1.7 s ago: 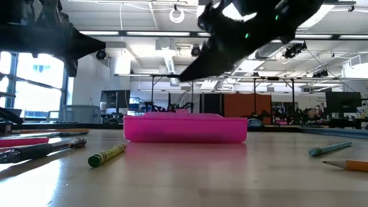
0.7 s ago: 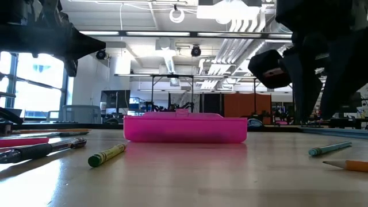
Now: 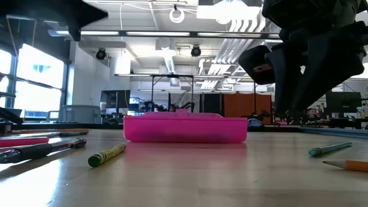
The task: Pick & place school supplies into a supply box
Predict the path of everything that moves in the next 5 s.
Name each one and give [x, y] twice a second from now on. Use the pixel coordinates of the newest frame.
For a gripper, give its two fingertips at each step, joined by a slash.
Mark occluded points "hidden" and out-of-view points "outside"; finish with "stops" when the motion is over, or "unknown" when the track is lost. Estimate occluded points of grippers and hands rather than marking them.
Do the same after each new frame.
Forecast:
orange pencil with eraser: [51, 131] [51, 131] [51, 131] [51, 131] [60, 131] [70, 131] [76, 131] stops
robot's left gripper: [111, 18]/[110, 17] [91, 73]/[94, 73] [78, 111]/[83, 113] [77, 127]/[82, 128] [95, 126]/[95, 126] [112, 126]/[114, 126] [109, 126]/[114, 126] [101, 133]/[105, 134] [92, 138]/[97, 138] [97, 137]/[103, 137] [108, 139]/[114, 139]
robot's right gripper: [292, 111]/[281, 111] [274, 110]/[265, 109] [247, 108]/[241, 107] [238, 106]/[233, 106] [237, 104]/[231, 104] [236, 104]/[231, 103] [234, 102]/[229, 101] [235, 99]/[229, 100] stops

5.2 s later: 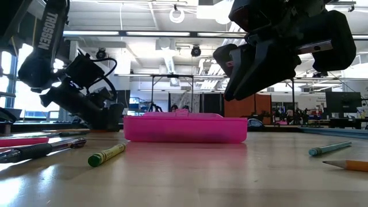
orange pencil with eraser: [81, 131] [88, 129] [94, 129] [92, 131] [91, 132] [90, 132] [91, 132] [93, 132] [102, 132] [117, 132] [118, 129]
dark green crayon: [74, 133] [74, 133] [74, 133] [74, 133] [74, 133] [74, 133] [74, 133] [74, 133] [79, 134] [90, 134] [98, 135]
robot's left gripper: [112, 139]/[113, 139] [124, 131]/[124, 131] [129, 132]/[129, 132] [133, 129]/[133, 129] [124, 118]/[128, 116] [110, 131]/[113, 131] [108, 137]/[114, 138] [107, 138]/[113, 139] [128, 141]/[134, 141] [136, 142]/[137, 142] [134, 131]/[134, 131]
robot's right gripper: [234, 98]/[228, 98] [232, 96]/[226, 96] [230, 94]/[225, 94] [230, 94]/[225, 94] [230, 94]/[225, 94] [230, 89]/[224, 89] stops

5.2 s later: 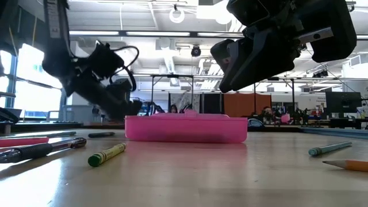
teal pencil: [331, 148] [331, 148] [331, 148] [331, 148] [331, 148] [330, 148] [328, 148] [323, 149] [282, 100] hidden hidden
dark green crayon: [101, 135] [106, 135] [110, 136] stops
robot's left gripper: [133, 122]/[134, 122] [155, 90]/[155, 90] [124, 113]/[130, 115] [131, 110]/[136, 110] [131, 111]/[136, 110] [135, 105]/[140, 105] stops
robot's right gripper: [230, 88]/[224, 88] [230, 88]/[224, 88] [231, 87]/[224, 88] [230, 93]/[226, 94] [310, 103]/[300, 104] [312, 136]/[301, 135] [315, 169]/[305, 166] [313, 187]/[311, 187] [251, 89]/[250, 89] [187, 92]/[187, 92] [154, 117]/[154, 117]

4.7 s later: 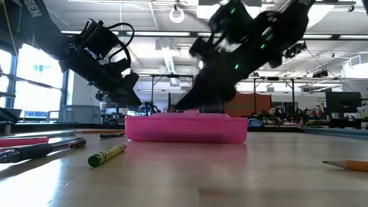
robot's right gripper: [175, 107]/[175, 107] [148, 116]/[148, 116] [148, 114]/[150, 113] [219, 51]/[214, 53] outside outside outside outside outside outside [238, 52]/[238, 52]

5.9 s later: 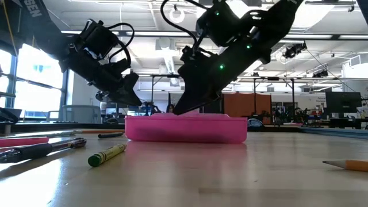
sharpened orange pencil: [354, 166] [354, 166] [354, 166] [354, 166] [354, 166] [354, 166] [354, 163] [343, 161] [286, 125] [219, 82] [197, 64]
robot's right gripper: [174, 112]/[175, 112] [167, 78]/[168, 81] [293, 27]/[282, 40] outside outside outside [362, 176]/[348, 172] [312, 174]/[311, 174] [246, 104]/[246, 104] [183, 64]/[183, 64] [168, 36]/[168, 36]

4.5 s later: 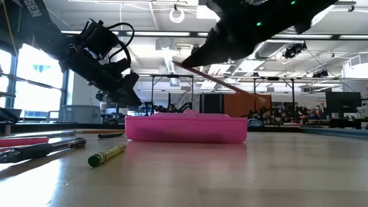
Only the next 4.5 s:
sharpened orange pencil: [219, 82] [197, 64] [187, 102] hidden hidden hidden hidden hidden hidden hidden
robot's left gripper: [136, 105]/[141, 104] [136, 105]/[141, 104] [136, 105]/[141, 104] [136, 105]/[141, 104] [136, 105]/[141, 104] [136, 105]/[141, 104] [139, 101]/[144, 100] [144, 102]/[149, 99] [136, 103]/[142, 101] [136, 114]/[142, 111]
robot's right gripper: [183, 64]/[183, 64] [168, 36]/[168, 36] [162, 83]/[162, 83] [160, 76]/[160, 76] [161, 80]/[163, 80] [164, 26]/[165, 30] [198, 22]/[194, 27] [192, 19]/[190, 24] [195, 28]/[193, 32] [197, 31]/[194, 35]

